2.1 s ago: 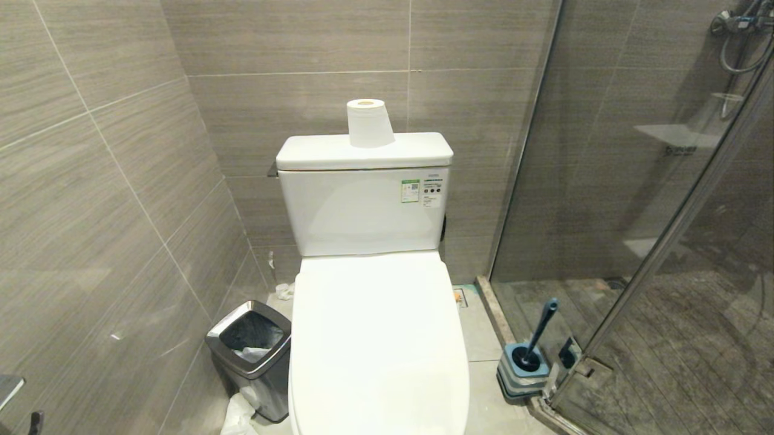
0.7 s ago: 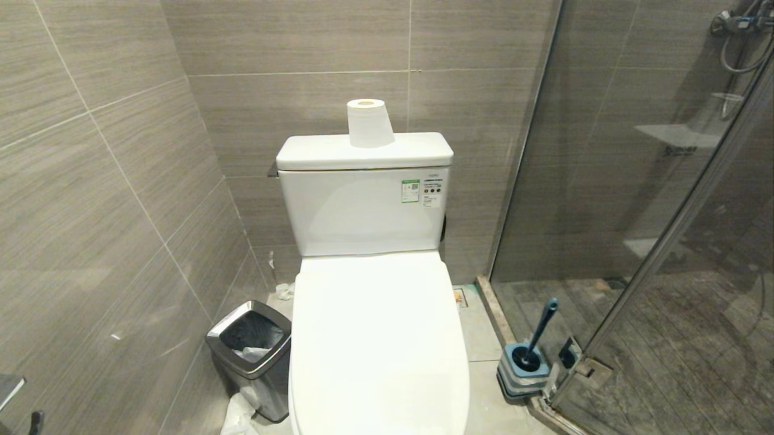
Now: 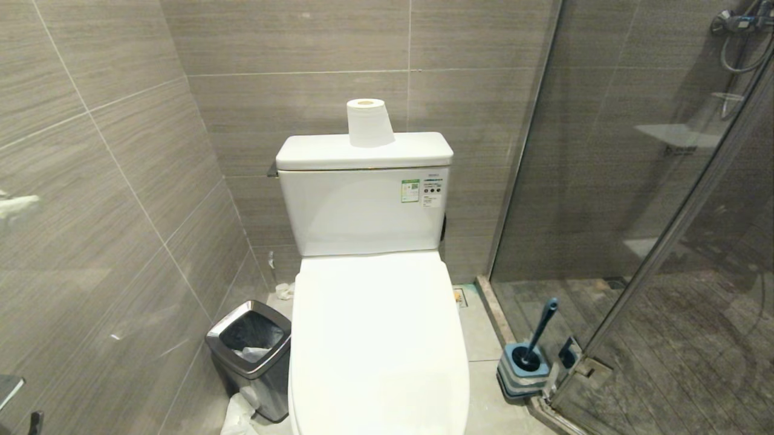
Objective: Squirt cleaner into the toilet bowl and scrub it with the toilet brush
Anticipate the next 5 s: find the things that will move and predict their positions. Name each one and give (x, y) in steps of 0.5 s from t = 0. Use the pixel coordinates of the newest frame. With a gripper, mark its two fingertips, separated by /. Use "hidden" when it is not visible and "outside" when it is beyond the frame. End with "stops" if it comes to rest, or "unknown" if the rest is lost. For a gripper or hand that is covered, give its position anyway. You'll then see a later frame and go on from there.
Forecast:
robot's left gripper: (38, 204)/(40, 204) (160, 204)/(161, 204) (200, 240)/(201, 240) (240, 267)/(241, 266) (256, 303)/(259, 301) (257, 335)/(269, 326) (257, 358)/(273, 348) (249, 356)/(265, 346) (237, 354)/(250, 341) (240, 356)/(253, 340) (250, 354)/(263, 339)

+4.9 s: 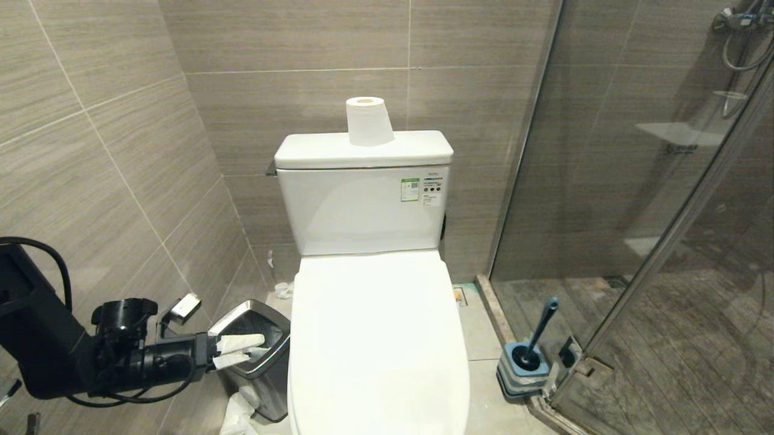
robot's left gripper: (249, 354)/(262, 339) (262, 351)/(275, 338) (265, 355)/(278, 341) (257, 350)/(270, 336) (253, 350)/(262, 335) (251, 346)/(256, 341) (249, 353)/(260, 348) (234, 367)/(241, 360) (255, 387)/(258, 389) (268, 390)/(277, 395) (273, 392)/(284, 397)

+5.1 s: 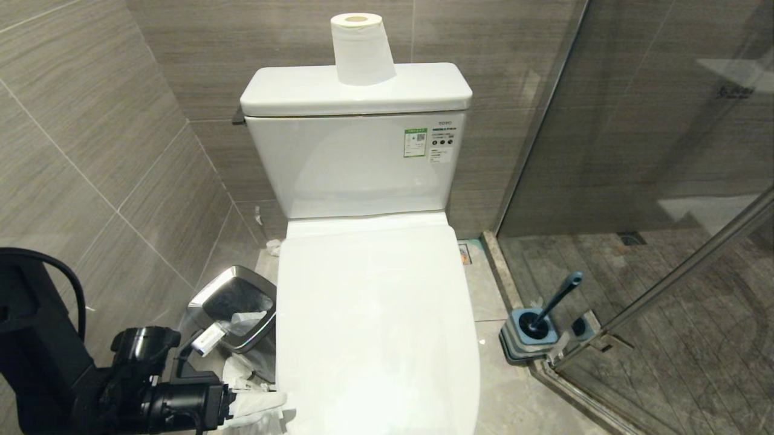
robot's left gripper: (274, 393)/(285, 398) (277, 396)/(288, 403) (276, 396)/(290, 406) (281, 401)/(295, 414) (284, 404)/(298, 419) (286, 418)/(299, 433) (291, 413)/(299, 427) (286, 407)/(298, 424) (279, 403)/(295, 424) (277, 409)/(295, 431) (279, 410)/(297, 432)

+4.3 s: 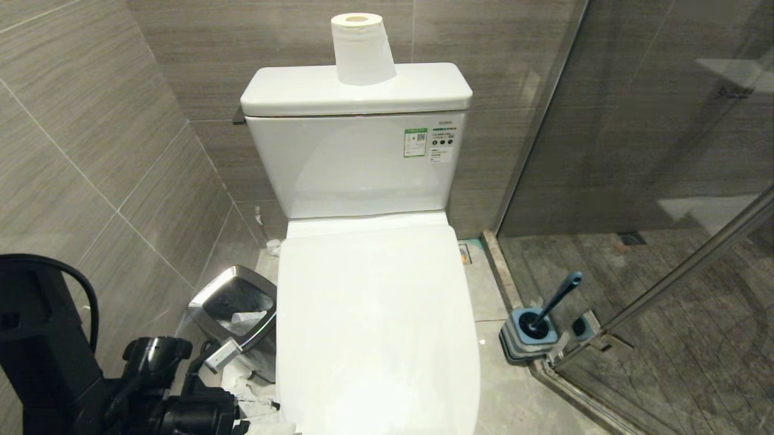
robot's left gripper: (278, 407)/(294, 428) (279, 411)/(296, 433) (279, 410)/(296, 431) (279, 414)/(297, 434) (283, 416)/outside (286, 418)/outside (288, 418)/outside (293, 417)/(315, 431) (297, 417)/(307, 423) (296, 415)/(297, 419) (298, 410)/(298, 416)

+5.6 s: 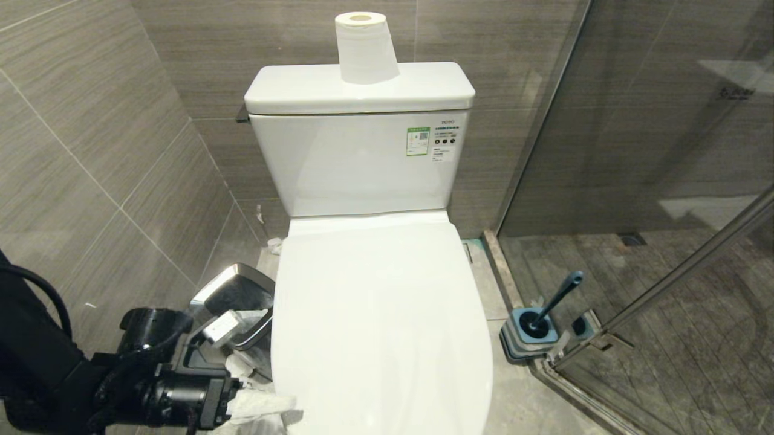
white toilet lid and seat: (381, 347) (378, 343) (377, 340) (376, 334) (376, 329) (376, 320) (374, 302) (372, 275) (370, 248) (367, 216) (364, 180)
robot's left gripper: (301, 389)/(300, 396) (308, 359)/(307, 366) (304, 353)/(302, 362) (300, 344)/(296, 352) (301, 343)/(296, 352) (302, 340)/(298, 328) (300, 331)/(291, 308) (304, 290)/(284, 251) (304, 267)/(277, 220) (304, 217)/(275, 150) (301, 164)/(267, 77)

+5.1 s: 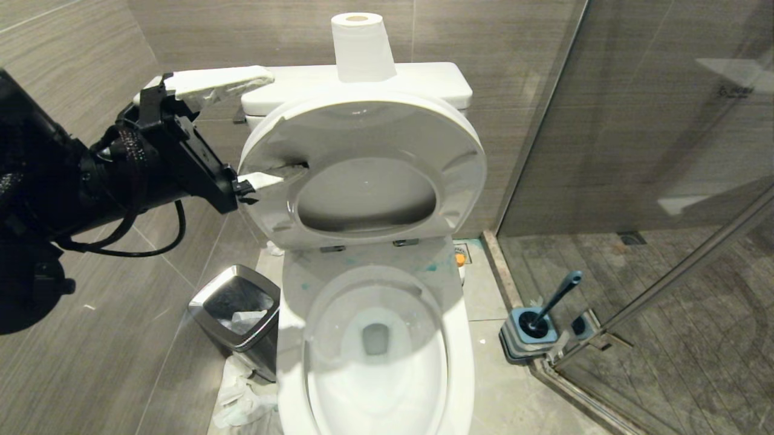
white toilet lid and seat: (363, 170) (362, 146) (361, 127) (360, 116) stops
robot's left gripper: (301, 159)/(267, 72) (300, 134)/(268, 55) (300, 116)/(287, 58) (292, 94)/(303, 52) (283, 87)/(302, 53) (283, 95)/(303, 60) (280, 122)/(288, 60) (258, 143)/(295, 111) (197, 62)/(236, 49) outside outside

